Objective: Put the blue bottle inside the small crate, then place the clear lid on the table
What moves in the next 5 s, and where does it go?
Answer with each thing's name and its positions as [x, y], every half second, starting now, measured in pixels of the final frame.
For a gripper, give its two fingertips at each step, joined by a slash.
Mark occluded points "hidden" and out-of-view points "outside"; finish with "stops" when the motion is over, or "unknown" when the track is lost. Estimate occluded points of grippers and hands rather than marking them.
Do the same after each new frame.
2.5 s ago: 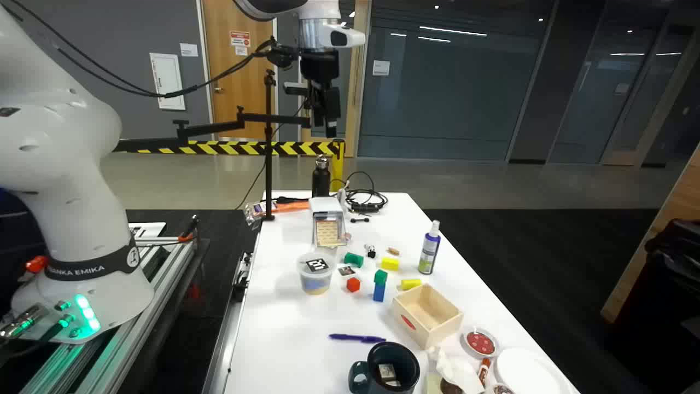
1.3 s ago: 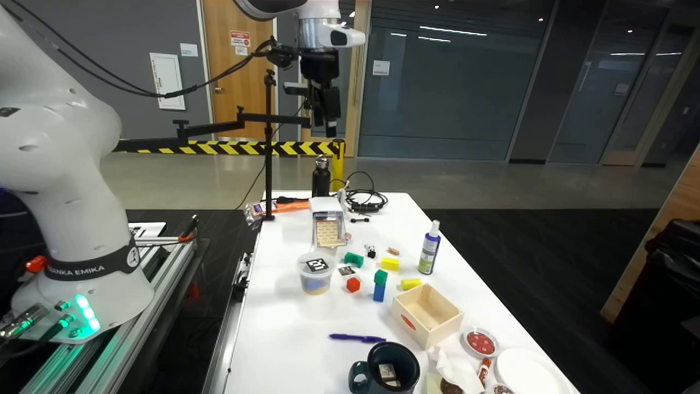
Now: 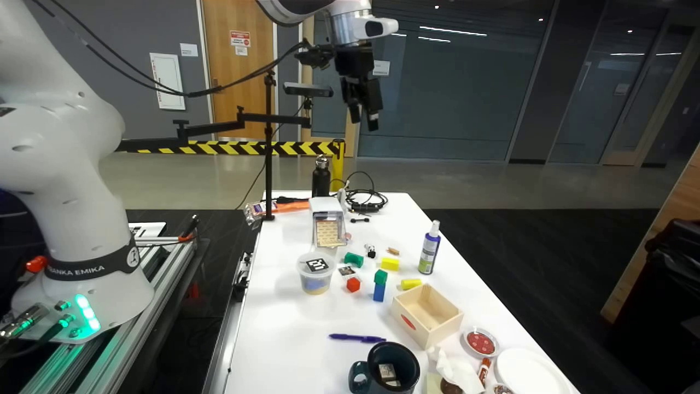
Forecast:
gripper: [374, 130]/[358, 123] [422, 133]/[398, 128] [448, 139]/[421, 133] [448, 161]/[421, 154] [445, 179]/[419, 169] [445, 179]/[420, 169] [440, 187]/[416, 177] [436, 212]/[413, 200] [428, 225]/[406, 211] [431, 228]/[408, 214] [431, 239]/[409, 225]

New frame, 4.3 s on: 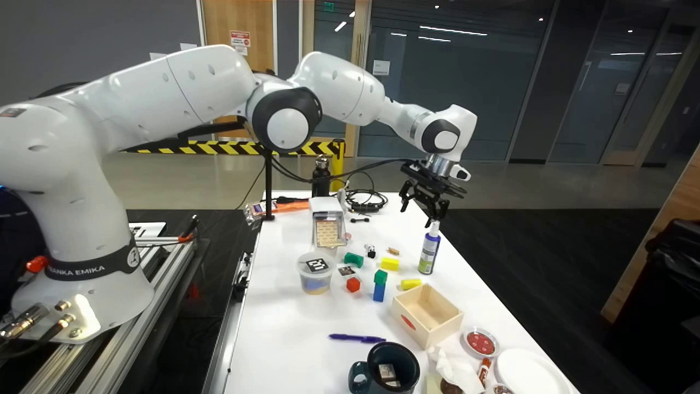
blue spray bottle: [430, 250] [430, 250] [430, 250] [430, 250] [434, 251] [439, 252] [454, 238] [459, 223] [454, 235] [456, 255] [442, 256]
gripper: [427, 227]/[404, 213] [434, 233]/[411, 219] [431, 240]/[409, 225] [444, 249]/[424, 237] [450, 251]/[432, 240] [449, 249]/[439, 242] [469, 235]/[458, 230] [469, 211]/[463, 205] [457, 233]/[458, 226] [465, 254]/[471, 248] [453, 234]/[463, 229]

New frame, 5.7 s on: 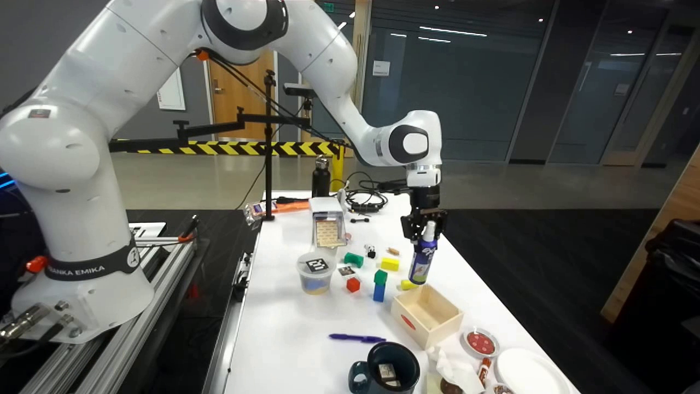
blue spray bottle: [423, 257] [433, 258] [442, 259] [444, 264] [441, 273] [437, 280] [429, 291] stops
gripper: [420, 251]/[435, 248] [414, 279]/[431, 274] [445, 258]/[455, 251] [445, 261]/[451, 252] [441, 272]/[446, 262] [440, 277]/[444, 267] [433, 288]/[436, 278] [434, 295]/[437, 284] [445, 287]/[448, 269] [457, 235]/[456, 219] [426, 222]/[423, 206]

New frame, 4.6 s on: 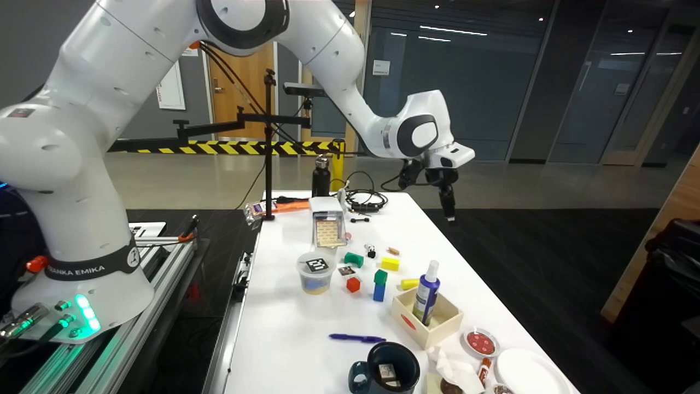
gripper: [454, 226]/[452, 211] [420, 225]/[417, 209] [400, 242]/[394, 222] [399, 249]/[390, 231] [373, 263]/[365, 245] [352, 274]/[347, 256] [353, 274]/[347, 256] [344, 282]/[339, 263] [341, 274]/[337, 256] [324, 278]/[322, 260] [318, 286]/[317, 267]

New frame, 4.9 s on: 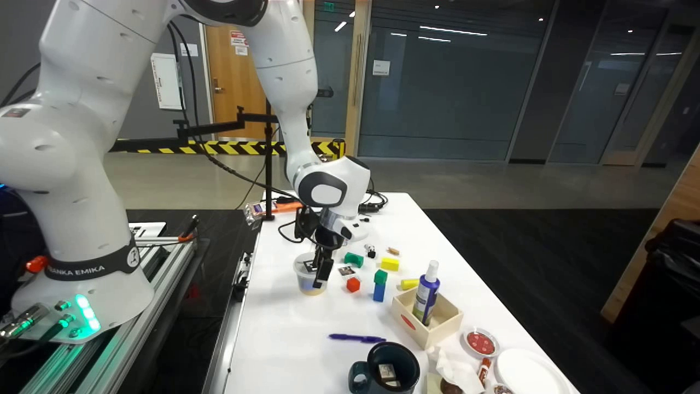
clear lid with marker tag: [313, 265] [314, 265] [315, 262] [315, 258] [315, 255] [319, 247] [317, 251] stops
clear plastic tub: [313, 277] [314, 277] [315, 274] [315, 271] [315, 268] [320, 260] [319, 264] stops
gripper: [317, 286]/[316, 267] [318, 284]/[318, 271] [317, 279]/[317, 276] [317, 275]/[317, 273] [318, 271]/[318, 269] [323, 257]/[323, 256] [322, 261]/[321, 260] [318, 268]/[317, 265] [317, 268]/[317, 267] [318, 260]/[318, 259] [320, 257]/[320, 256]

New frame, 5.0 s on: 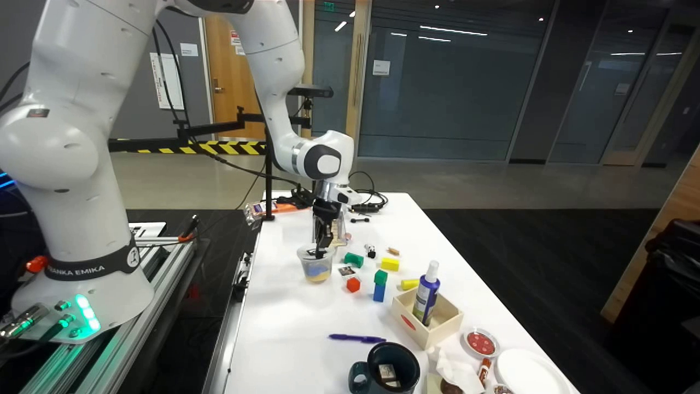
clear lid with marker tag: [315, 252] [317, 256] [319, 260] [320, 255] [320, 254] [320, 256] [319, 254] [316, 248] [322, 247] [326, 256] [324, 266]
gripper: [320, 257]/[320, 256] [321, 275]/[320, 272] [322, 273]/[322, 272] [326, 264]/[325, 263] [325, 254]/[324, 253] [325, 266]/[324, 265] [321, 259]/[321, 258] [317, 257]/[317, 256] [324, 258]/[324, 257] [329, 267]/[329, 266] [326, 277]/[326, 276]

